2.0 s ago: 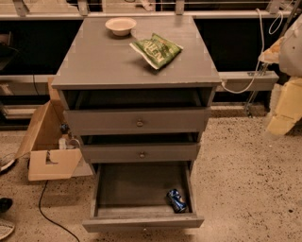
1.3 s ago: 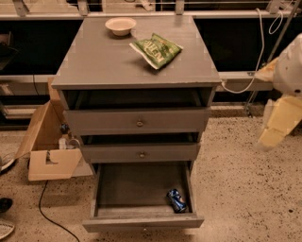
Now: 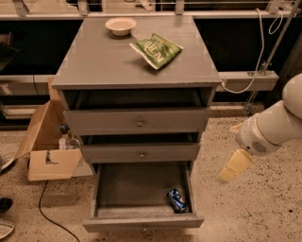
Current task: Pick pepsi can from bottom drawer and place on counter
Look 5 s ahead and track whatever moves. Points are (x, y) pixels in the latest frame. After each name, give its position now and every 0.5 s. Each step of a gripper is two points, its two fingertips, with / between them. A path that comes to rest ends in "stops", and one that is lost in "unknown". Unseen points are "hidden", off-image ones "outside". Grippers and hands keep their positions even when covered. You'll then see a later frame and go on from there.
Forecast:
robot gripper: (221, 181)/(230, 130) (214, 186)/(224, 140) (205, 193)/(217, 150) (200, 196)/(212, 157) (195, 199)/(208, 164) (191, 203)/(204, 171) (188, 209)/(201, 178) (185, 210)/(197, 180) (184, 210)/(197, 180) (178, 210)/(188, 180) (171, 210)/(180, 179)

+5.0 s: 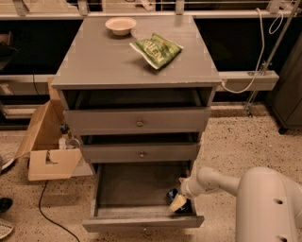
robot gripper: (171, 210)/(180, 179) (167, 208)/(176, 179) (165, 206)/(176, 178) (164, 205)/(176, 179) (165, 206)/(178, 180) (166, 209)/(178, 184) (168, 210)/(180, 185) (168, 208)/(179, 188) (170, 207)/(180, 190) (172, 205)/(180, 192) (175, 205)/(181, 192)

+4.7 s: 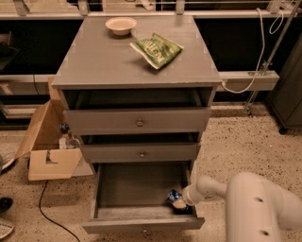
blue pepsi can: (178, 200) (180, 199) (182, 198) (182, 196) (177, 190) (170, 182) (165, 173) (161, 163) (159, 153) (158, 139) (157, 115)
robot gripper: (173, 205)/(180, 193) (176, 205)/(182, 191) (180, 205)/(183, 190) (181, 204)/(183, 188) (177, 200)/(176, 181) (172, 193)/(168, 172) (166, 184)/(162, 162) (162, 174)/(157, 152) (162, 164)/(155, 142) (162, 149)/(154, 127) (162, 127)/(153, 104)

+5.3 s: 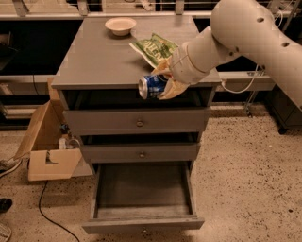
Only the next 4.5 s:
blue pepsi can: (155, 86) (152, 82) (144, 70) (136, 64) (128, 61) (121, 57) (114, 53) (114, 53) (115, 56) (115, 58)
robot gripper: (159, 98)/(151, 74) (155, 94)/(149, 70) (147, 82)/(141, 58) (136, 75)/(133, 52) (125, 71)/(123, 50) (118, 67)/(117, 47) (111, 63)/(110, 43) (111, 64)/(110, 42) (111, 69)/(112, 39) (111, 72)/(112, 37)

